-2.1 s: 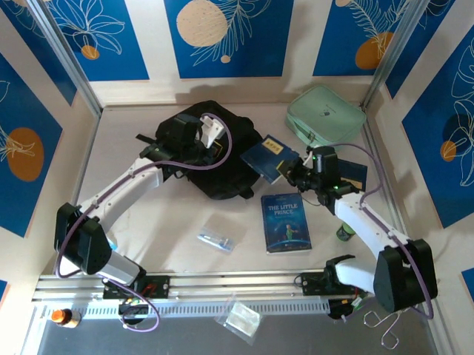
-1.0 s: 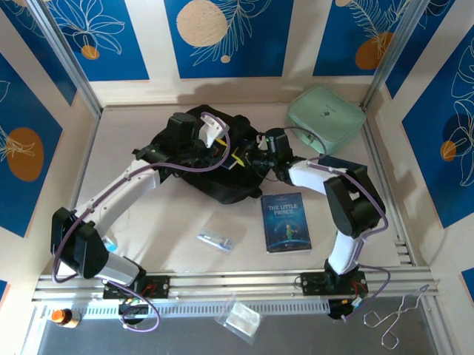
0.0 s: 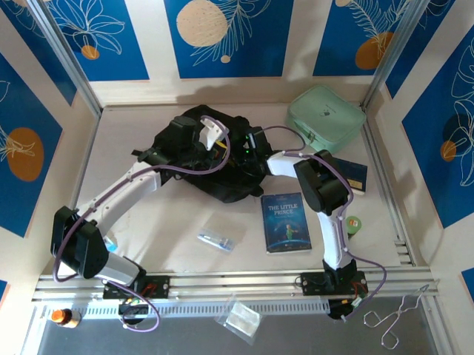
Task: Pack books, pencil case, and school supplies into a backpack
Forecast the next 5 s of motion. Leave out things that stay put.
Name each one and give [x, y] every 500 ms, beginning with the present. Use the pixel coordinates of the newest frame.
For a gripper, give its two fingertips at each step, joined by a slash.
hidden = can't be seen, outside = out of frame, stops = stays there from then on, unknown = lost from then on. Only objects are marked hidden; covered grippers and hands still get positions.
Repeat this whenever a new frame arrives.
black backpack: [212, 152] [213, 154] [215, 154] [213, 153] [200, 147] [196, 146] stops
The Little Prince book: [286, 223] [286, 223] [286, 223] [286, 223] [286, 223] [284, 217] [282, 204] [281, 197] stops
left gripper: [227, 147]/[225, 151] [226, 153]/[224, 157] [226, 157]/[225, 163] [218, 160]/[218, 166] [201, 149]/[201, 155] [211, 140]/[208, 150] [241, 152]/[234, 162] [269, 175]/[258, 183] [270, 184]/[260, 191] stops
right gripper: [221, 153]/[224, 160] [246, 155]/[251, 162] [269, 152]/[272, 156] [270, 159]/[273, 163] [272, 174]/[278, 180] [265, 182]/[282, 196] [268, 169]/[284, 185] [281, 168]/[293, 181] [293, 184]/[301, 192] [294, 189]/[302, 195] [293, 190]/[301, 196]

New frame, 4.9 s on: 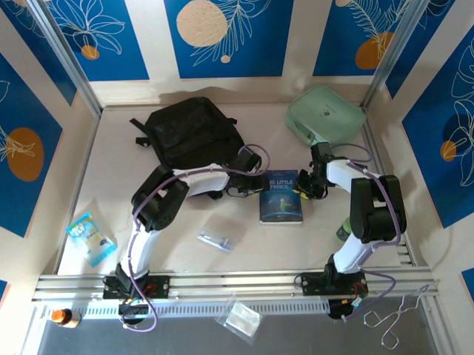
The Little Prince book: [281, 197] [281, 194] [281, 192] [281, 189] [264, 168] [234, 135] [234, 130] [233, 126] [237, 125] [258, 137] [278, 142]
left gripper: [268, 186]/[260, 193] [269, 182]/[262, 189] [270, 179]/[264, 185] [271, 176]/[267, 181] [253, 157]/[250, 162] [221, 130]/[218, 134] [221, 126]/[218, 130] [221, 122]/[218, 127] [221, 124]/[218, 130] [226, 148]/[219, 158] [239, 167]/[231, 176]
right gripper: [293, 190]/[301, 196] [293, 189]/[301, 195] [293, 189]/[300, 195] [293, 188]/[300, 194] [286, 170]/[298, 182] [261, 153]/[270, 169] [256, 146]/[263, 159] [252, 140]/[256, 150] [251, 136]/[254, 143] [269, 143]/[271, 147] [287, 148]/[289, 152]

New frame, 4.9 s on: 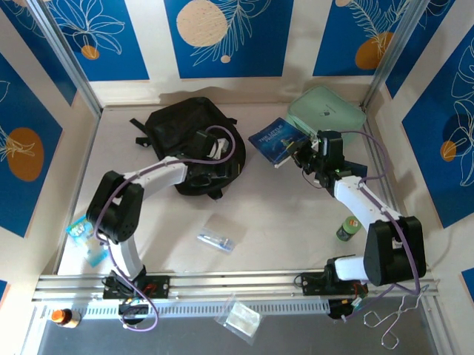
black backpack: [196, 146] [196, 146] [196, 147] [197, 149] [197, 151] [199, 152] [201, 153] stops
The Little Prince book: [278, 142] [278, 143] [277, 145] [276, 148] [276, 150] [254, 155] [232, 161] [221, 156] [211, 153] [204, 153] [203, 155]
left gripper: [240, 168]/[231, 177] [238, 163]/[230, 171] [233, 153]/[228, 160] [228, 143]/[225, 149] [224, 133]/[223, 138] [227, 129]/[227, 133] [231, 124]/[230, 129] stops
right gripper: [287, 148]/[289, 152] [287, 149]/[289, 152] [287, 151]/[289, 155] [287, 154]/[288, 157] [287, 156]/[288, 160] [267, 159]/[269, 163] [248, 163]/[250, 166] [238, 156]/[239, 160] [228, 154]/[229, 157] [220, 151]/[225, 160] [220, 159]/[227, 168]

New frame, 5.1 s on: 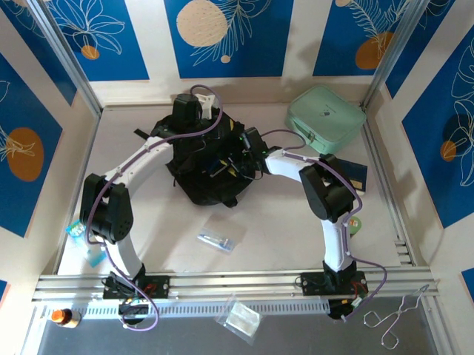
navy book with yellow label: [341, 174] [341, 174] [341, 174] [341, 174] [341, 174] [341, 174] [341, 174] [341, 174] [341, 174] [331, 178] [314, 185]
left gripper: [233, 123]/[232, 128] [232, 124]/[231, 129] [232, 124]/[231, 129] [232, 124]/[231, 129] [231, 124]/[230, 129] [231, 133]/[230, 138] [223, 145]/[223, 150] [205, 154]/[205, 159] [199, 148]/[198, 154] [202, 140]/[199, 149] [213, 138]/[208, 148]
right gripper: [221, 160]/[227, 169] [216, 158]/[220, 163] [217, 160]/[222, 165] [214, 161]/[219, 165] [214, 164]/[219, 168] [248, 163]/[252, 167] [292, 158]/[296, 162] [304, 156]/[309, 162] [304, 160]/[317, 173] [298, 167]/[313, 183] [284, 176]/[299, 191]

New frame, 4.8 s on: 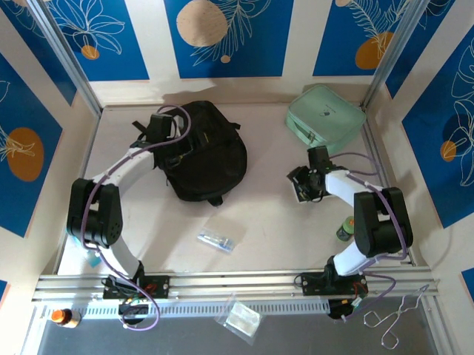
navy book with yellow label: [318, 183] [307, 186] [296, 189] [285, 192] [281, 193] [278, 194] [276, 191] [272, 186] [274, 186] [273, 185] [270, 183]
left gripper: [207, 137]/[203, 146] [222, 140]/[216, 150] [237, 143]/[228, 154] [252, 146]/[241, 158] [271, 164]/[260, 173] [280, 178]/[269, 185] [273, 182]/[264, 188] [270, 181]/[262, 187] [272, 177]/[263, 184] [273, 174]/[264, 180] [271, 173]/[263, 179]
right gripper: [287, 177]/[301, 192] [280, 174]/[294, 189] [272, 172]/[287, 185] [264, 169]/[280, 182] [283, 184]/[293, 194] [293, 194]/[301, 204] [289, 191]/[298, 200] [285, 182]/[295, 190] [286, 183]/[296, 192] [285, 184]/[295, 193] [281, 185]/[292, 195]

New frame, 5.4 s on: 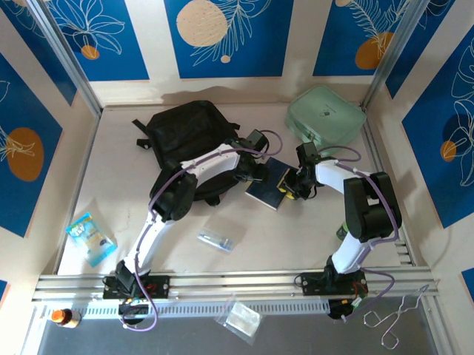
navy book with yellow label: [270, 183] [272, 183] [277, 181] [276, 177] [261, 160] [233, 133] [222, 122] [224, 120] [242, 127] [260, 134] [270, 138]
left gripper: [267, 177]/[258, 183] [269, 177]/[260, 181] [270, 172]/[262, 177] [269, 171]/[264, 176] [256, 160]/[252, 165] [232, 140]/[229, 145] [224, 132]/[221, 136] [224, 131]/[221, 135] [228, 147]/[223, 153] [233, 164]/[226, 171] [236, 175]/[227, 181]
right gripper: [278, 188]/[289, 197] [280, 189]/[290, 197] [282, 189]/[291, 198] [281, 186]/[291, 196] [275, 176]/[284, 188] [257, 155]/[263, 170] [238, 139]/[241, 153] [234, 132]/[235, 142] [250, 138]/[252, 145] [266, 143]/[268, 148] [276, 146]/[278, 150]

